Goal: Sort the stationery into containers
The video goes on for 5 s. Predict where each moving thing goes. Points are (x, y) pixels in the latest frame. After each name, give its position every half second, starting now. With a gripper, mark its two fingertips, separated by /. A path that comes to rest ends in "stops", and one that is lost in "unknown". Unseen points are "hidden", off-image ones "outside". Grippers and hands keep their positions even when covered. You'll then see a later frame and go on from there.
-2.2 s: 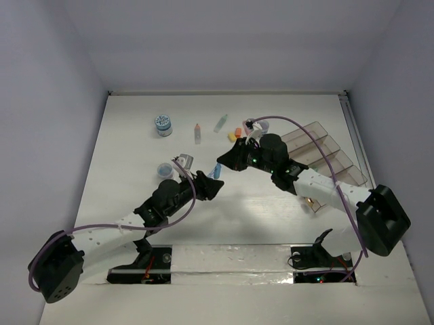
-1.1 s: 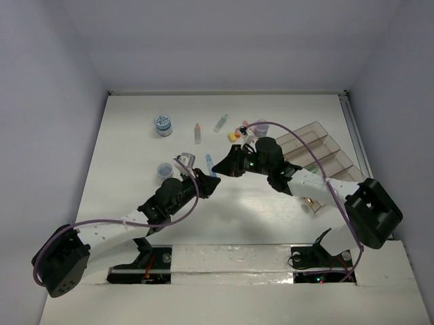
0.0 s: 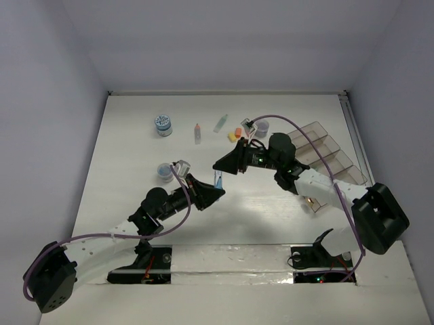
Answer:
blue correction tape pen: (218, 181) (218, 183) (218, 185) (216, 186) (214, 186) (212, 186) (208, 181) (206, 178) (213, 173) (242, 164) (294, 164)
left gripper: (223, 190)/(225, 192) (222, 190)/(224, 193) (222, 190)/(224, 193) (221, 190)/(223, 192) (219, 190)/(221, 192) (216, 188)/(218, 191) (213, 182)/(215, 185) (212, 177)/(214, 179) (208, 172)/(215, 177) (200, 169)/(214, 179) (199, 174)/(212, 185)
right gripper: (213, 166)/(214, 169) (216, 168)/(216, 170) (215, 171)/(216, 173) (213, 173)/(214, 176) (211, 176)/(212, 178) (209, 177)/(210, 179) (205, 171)/(206, 173) (203, 167)/(205, 170) (211, 162)/(212, 164) (244, 154)/(245, 157) (300, 157)/(301, 161)

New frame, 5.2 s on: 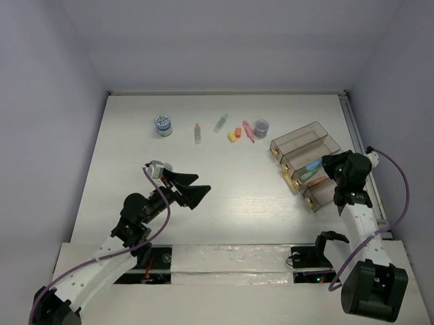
blue correction tape pen: (315, 165) (311, 177) stops
pink correction tape pen: (248, 131) (248, 131) (248, 131) (248, 131) (248, 131) (248, 131) hidden hidden hidden (237, 133) (229, 144)
left gripper: (199, 176)/(211, 188) (197, 177)/(210, 189) (194, 176)/(208, 187) (196, 176)/(203, 180) (166, 154)/(169, 157) (159, 156)/(162, 158) (166, 161)/(169, 163) (178, 161)/(181, 163) (191, 159)/(193, 161) (204, 158)/(206, 160) (217, 155)/(219, 157)
right gripper: (323, 158)/(323, 163) (318, 169)/(320, 173) (310, 154)/(317, 166) (253, 135)/(258, 142) (229, 131)/(235, 137) (239, 132)/(245, 139) (246, 134)/(252, 140) (245, 137)/(250, 140) (243, 137)/(247, 141) (240, 138)/(243, 141) (232, 148)/(234, 151)

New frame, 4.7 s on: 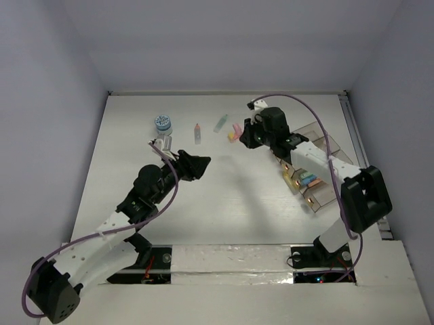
pink correction tape pen: (237, 133) (223, 149) (215, 157) (215, 157) (216, 158) (215, 158) (214, 156) (214, 159) (215, 161) (213, 163) (210, 163)
left gripper: (209, 157)/(211, 159) (218, 153)/(220, 156) (219, 150)/(221, 153) (217, 149)/(219, 151) (216, 148)/(218, 150) (215, 148)/(217, 150) (213, 146)/(214, 148) (212, 149)/(214, 152) (212, 151)/(214, 153) stops
right gripper: (239, 138)/(242, 142) (227, 153)/(229, 156) (220, 161)/(221, 164) (219, 162)/(220, 165) (220, 162)/(221, 165) (220, 161)/(217, 169) (221, 162)/(215, 180) (220, 162)/(213, 181) (219, 167)/(213, 177) (216, 176)/(213, 181) (213, 178)/(211, 184)

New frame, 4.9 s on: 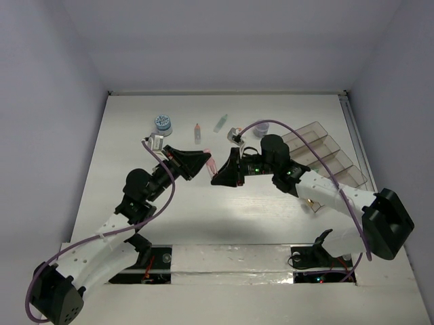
pink correction tape pen: (210, 163) (210, 164) (210, 163) (211, 167) (212, 167) (212, 166) (212, 163) (222, 148) (270, 135) (311, 138) hidden
left gripper: (210, 153)/(212, 155) (210, 153)/(211, 155) (209, 153)/(211, 155) (211, 160)/(213, 162) (212, 161)/(213, 163) (211, 160)/(213, 162) (211, 157)/(212, 159) (201, 158)/(207, 162) (188, 165)/(202, 170) (186, 171)/(202, 177) (186, 172)/(201, 179)
right gripper: (213, 178)/(211, 183) (213, 179)/(211, 184) (213, 177)/(211, 183) (211, 177)/(209, 181) (212, 177)/(210, 182) (213, 176)/(211, 181) (213, 173)/(212, 177) (221, 158)/(220, 162) (264, 143)/(264, 147) (302, 150)/(305, 155) (306, 162)/(310, 168)

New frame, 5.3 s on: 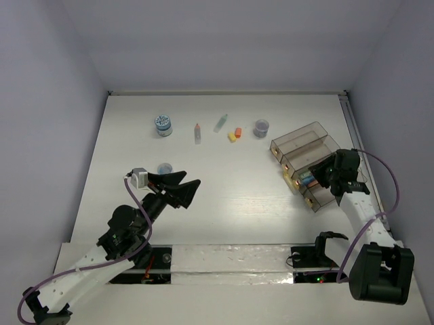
jar with blue patterned lid: (163, 125) (163, 125) (163, 125) (163, 125) (163, 125) (163, 125) (163, 125) (163, 125) (172, 125) (212, 125) (267, 121)
left gripper: (186, 173)/(201, 181) (184, 171)/(197, 177) (183, 169)/(194, 172) (178, 161)/(187, 168) (173, 150)/(179, 163) (166, 139)/(174, 151) (159, 126)/(175, 128) (156, 122)/(174, 119) (165, 127)/(181, 125) (205, 130)/(219, 129) (258, 129)/(269, 129)
right gripper: (309, 168)/(313, 175) (273, 150)/(279, 159) (228, 129)/(233, 134) (201, 127)/(206, 135) (180, 131)/(187, 145) (175, 130)/(184, 146) (189, 123)/(200, 138) (197, 120)/(209, 134) (205, 117)/(216, 133) (245, 102)/(251, 118) (285, 85)/(285, 107)

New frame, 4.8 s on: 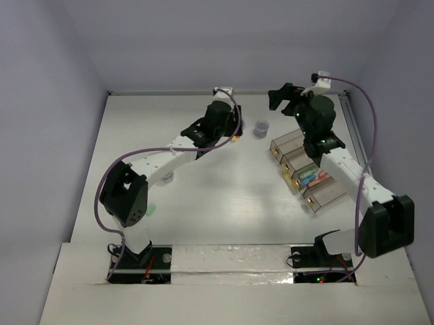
jar with blue patterned lid: (237, 125) (291, 125) (304, 131) (300, 135) (299, 137) (294, 141) stops
left gripper: (229, 131)/(241, 131) (283, 131)/(293, 133) (297, 134)/(306, 139) (294, 137)/(302, 142) (293, 137)/(301, 143) (289, 139)/(299, 148) (277, 129)/(299, 143) (248, 126)/(273, 141) (210, 140)/(229, 150) (179, 155)/(199, 161) (178, 154)/(195, 161)
right gripper: (269, 93)/(272, 110) (301, 81)/(297, 106) (310, 81)/(303, 107) (305, 86)/(299, 110) (303, 88)/(298, 112) (301, 90)/(297, 114) (303, 91)/(300, 114) (292, 97)/(291, 115) (267, 109)/(270, 119) (255, 126)/(267, 127) (255, 125)/(267, 127)

